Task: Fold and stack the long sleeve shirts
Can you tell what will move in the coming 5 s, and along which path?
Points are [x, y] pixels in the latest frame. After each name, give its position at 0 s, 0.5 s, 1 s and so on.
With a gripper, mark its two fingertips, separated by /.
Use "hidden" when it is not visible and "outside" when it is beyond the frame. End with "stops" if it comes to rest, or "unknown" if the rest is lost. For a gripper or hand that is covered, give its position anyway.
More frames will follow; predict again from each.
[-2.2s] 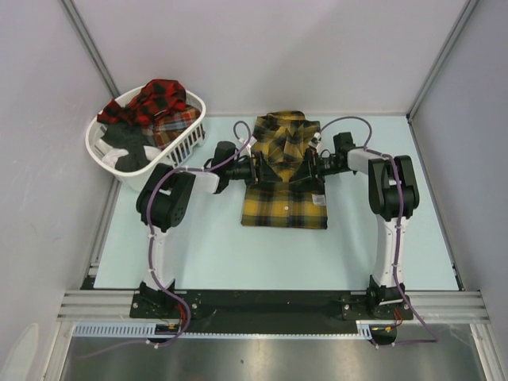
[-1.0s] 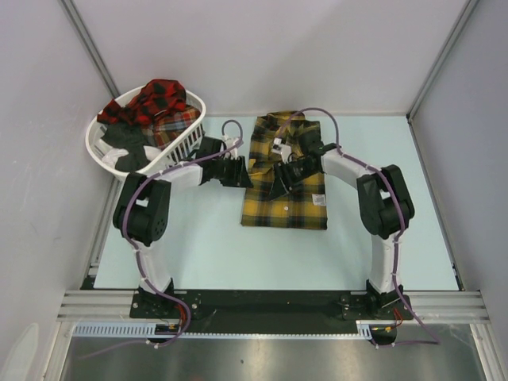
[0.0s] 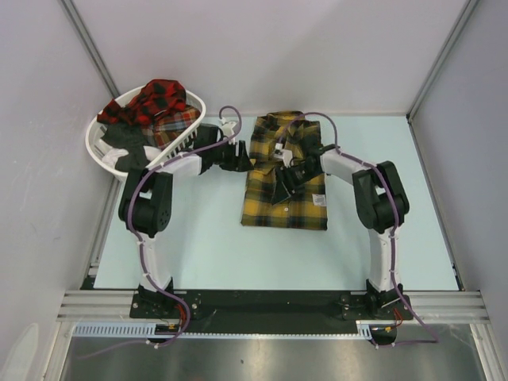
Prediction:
robot's left gripper: [242, 166]/[254, 168] [246, 170]/[259, 173] [253, 173]/[258, 175] [255, 176]/[255, 176] [251, 173]/[251, 173] [239, 172]/[253, 175] [273, 210]/[285, 210] [254, 216]/[264, 209] [266, 209]/[277, 205] [274, 187]/[285, 188] [255, 173]/[268, 171]
robot's right gripper: [273, 203]/[279, 201] [320, 176]/[329, 177] [313, 181]/[319, 180] [318, 181]/[321, 180] [316, 180]/[316, 180] [321, 177]/[336, 176] [281, 205]/[289, 212] [302, 203]/[306, 216] [298, 207]/[304, 218] [310, 179]/[316, 188] [303, 171]/[308, 179]

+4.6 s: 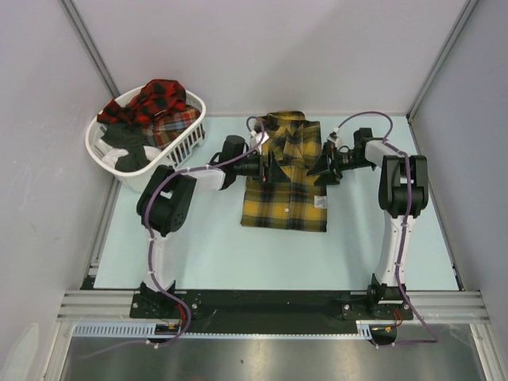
yellow plaid shirt: [285, 174] [285, 173] [285, 173] [285, 173] [285, 173] [285, 184] [286, 204] [285, 198] [283, 194] [282, 190] [282, 190]
robot's left gripper: [278, 180]/[289, 180] [247, 169]/[261, 171] [252, 162]/[264, 185] [275, 203]/[276, 229] [277, 215]/[276, 222] [279, 230]/[279, 230] [279, 251]/[279, 251] [281, 203]/[281, 203] [275, 190]/[275, 191] [275, 186]/[276, 191] [236, 172]/[248, 184]
robot's right gripper: [307, 175]/[314, 184] [303, 170]/[308, 177] [283, 165]/[286, 166] [281, 177]/[284, 177] [281, 177]/[284, 178] [281, 180]/[284, 180] [281, 208]/[284, 209] [283, 215]/[285, 215] [300, 183]/[305, 183] [323, 176]/[330, 179] [327, 187]/[335, 191]

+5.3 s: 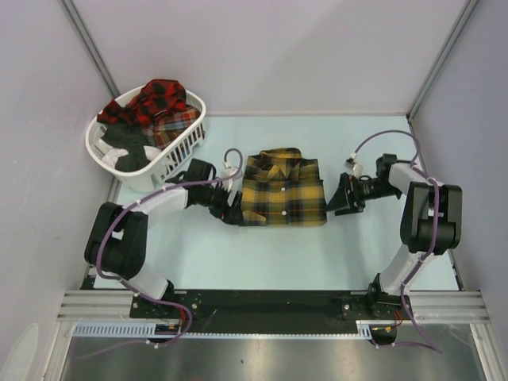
yellow plaid shirt: [282, 190] [282, 194] [282, 199] [282, 202] [282, 202] [282, 201] [283, 198] [281, 189] [280, 186] [278, 187] [280, 183]
robot's left gripper: [233, 214]/[245, 223] [244, 223]/[247, 225] [244, 233]/[245, 233] [234, 211]/[242, 214] [239, 196]/[247, 198] [242, 199]/[245, 199] [246, 187]/[246, 187] [242, 163]/[242, 163] [240, 169]/[240, 169] [236, 168]/[237, 168] [231, 166]/[232, 166]
robot's right gripper: [325, 210]/[334, 213] [320, 220]/[321, 220] [323, 221]/[324, 221] [333, 194]/[339, 194] [316, 187]/[322, 187] [314, 190]/[317, 190] [315, 179]/[315, 179] [310, 152]/[310, 152] [305, 157]/[305, 157] [304, 164]/[305, 164] [313, 147]/[313, 147]

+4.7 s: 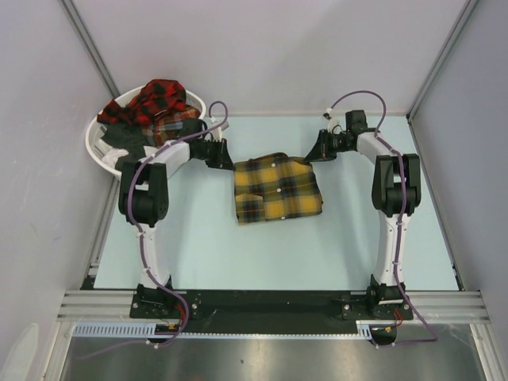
robot's left gripper: [234, 168]/[235, 168] [230, 164]/[233, 164] [235, 188]/[238, 187] [237, 197]/[240, 195] [227, 200]/[233, 196] [226, 198]/[232, 194] [229, 195]/[235, 191] [240, 197]/[244, 194] [247, 195]/[249, 193] stops
robot's right gripper: [306, 160]/[306, 160] [310, 145]/[310, 145] [321, 140]/[326, 140] [259, 178]/[264, 174] [246, 192]/[253, 186] [238, 199]/[246, 191] [245, 192]/[245, 192] [248, 190]/[248, 190] [246, 187]/[247, 187] [309, 168]/[316, 168] [320, 183]/[325, 184]

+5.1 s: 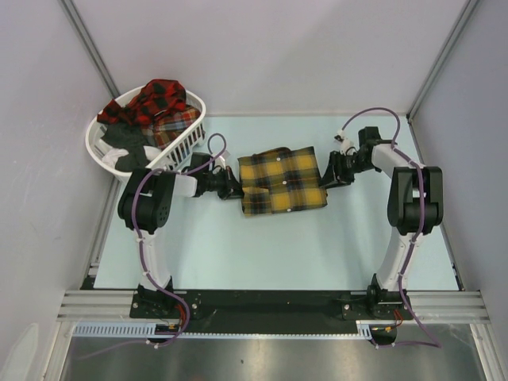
yellow plaid shirt: [282, 181] [282, 181] [282, 182] [281, 184] [280, 185] [278, 187] [277, 189] [276, 190] [278, 186] [280, 179] [280, 179]
robot's left gripper: [249, 195]/[249, 195] [249, 197]/[249, 197] [248, 193]/[248, 193] [243, 197]/[243, 197] [239, 198]/[239, 198] [226, 199]/[236, 195] [231, 196]/[238, 194] [238, 139]/[249, 145] [246, 159]/[248, 161] [244, 159]/[244, 159] [215, 121]/[235, 133]
robot's right gripper: [319, 186]/[324, 187] [320, 189]/[320, 189] [322, 190]/[322, 190] [322, 187]/[322, 187] [320, 188]/[320, 188] [323, 188]/[326, 190] [311, 212]/[316, 214] [320, 162]/[330, 163] [313, 166]/[313, 166] [307, 156]/[308, 156] [327, 133]/[343, 133]

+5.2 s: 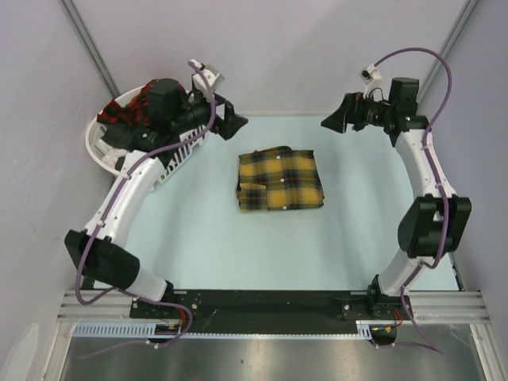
yellow plaid shirt: [280, 179] [280, 180] [280, 181] [280, 181] [280, 181] [280, 181] [280, 181] [280, 181] [280, 181] [278, 195] [275, 214]
robot's left gripper: [227, 103]/[248, 120] [276, 209]/[288, 205] [254, 208]/[264, 199] [275, 172]/[282, 168] [256, 178]/[265, 169] [199, 146]/[216, 144] [174, 171]/[192, 166] [177, 176]/[195, 174] [187, 180]/[205, 178] [178, 176]/[196, 173] [195, 183]/[212, 181]
robot's right gripper: [323, 124]/[337, 120] [285, 191]/[291, 200] [304, 184]/[308, 197] [286, 154]/[290, 164] [296, 148]/[301, 160] [258, 180]/[265, 173] [245, 221]/[247, 215] [280, 247]/[280, 247] [250, 221]/[256, 203] [238, 208]/[239, 205] [286, 263]/[284, 259]

